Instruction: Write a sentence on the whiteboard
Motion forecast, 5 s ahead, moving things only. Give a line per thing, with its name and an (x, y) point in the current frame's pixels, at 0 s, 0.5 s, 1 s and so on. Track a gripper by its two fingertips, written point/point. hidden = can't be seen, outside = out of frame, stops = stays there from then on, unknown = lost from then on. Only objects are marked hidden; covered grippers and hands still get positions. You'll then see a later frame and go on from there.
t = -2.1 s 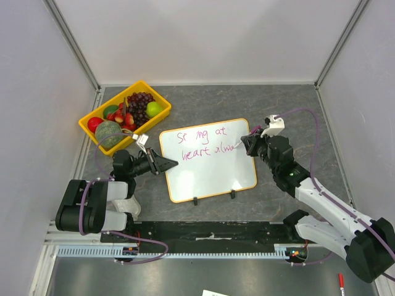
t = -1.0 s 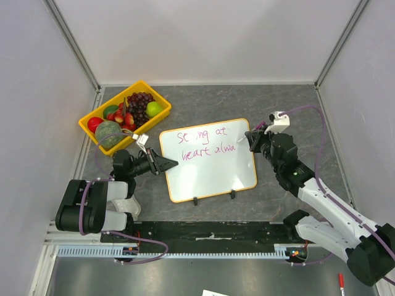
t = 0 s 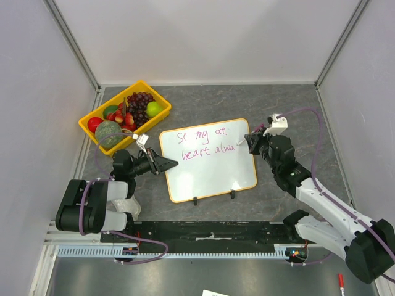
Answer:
white marker with magenta cap: (251, 135) (252, 137) (252, 134) (253, 133) (252, 137) (251, 141) (249, 143) (255, 136) (256, 134) stops
robot's right gripper: (248, 135)/(248, 135) (250, 138)/(250, 138) (251, 134)/(251, 134) (251, 134)/(251, 134) (250, 137)/(250, 137) (248, 141)/(248, 141) (246, 143)/(246, 143) (253, 136)/(253, 136) (254, 134)/(254, 134) stops

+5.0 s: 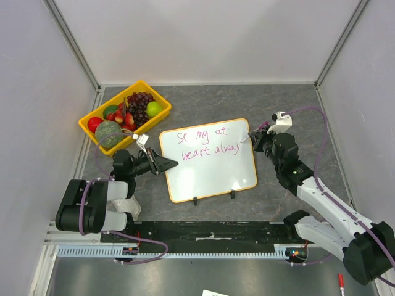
white marker with magenta cap: (254, 132) (254, 134) (256, 135) (255, 136) (254, 137) (257, 137) (258, 139) (259, 140) (261, 145) (261, 156) (258, 160)
robot's right gripper: (252, 132)/(252, 132) (252, 134)/(252, 134) (254, 136)/(254, 136) (253, 137)/(253, 137) (251, 138)/(251, 138) (254, 137)/(254, 137) (256, 139)/(256, 139) (256, 140)/(256, 140) (259, 144)/(259, 144) (257, 157)/(257, 157) (255, 160)/(255, 160)

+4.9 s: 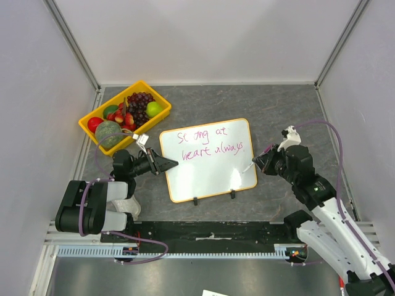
white marker with magenta cap: (258, 158) (256, 172) (255, 185) (254, 196) stops
robot's left gripper: (176, 162)/(177, 163) (177, 162)/(177, 162) (177, 162)/(177, 162) (176, 162)/(177, 162) (176, 162)/(177, 163) (175, 163)/(176, 163) (166, 158)/(174, 160) (159, 157)/(169, 157) (155, 157)/(166, 154) (151, 155)/(163, 151) (143, 157)/(157, 148)
robot's right gripper: (255, 159)/(255, 159) (252, 173)/(252, 173) (252, 191)/(252, 191) (252, 196)/(252, 196) (246, 195)/(255, 200) (242, 185)/(258, 192) (242, 178)/(259, 184) (242, 175)/(259, 179) (242, 174)/(259, 177) (242, 173)/(260, 177) (244, 163)/(262, 166)

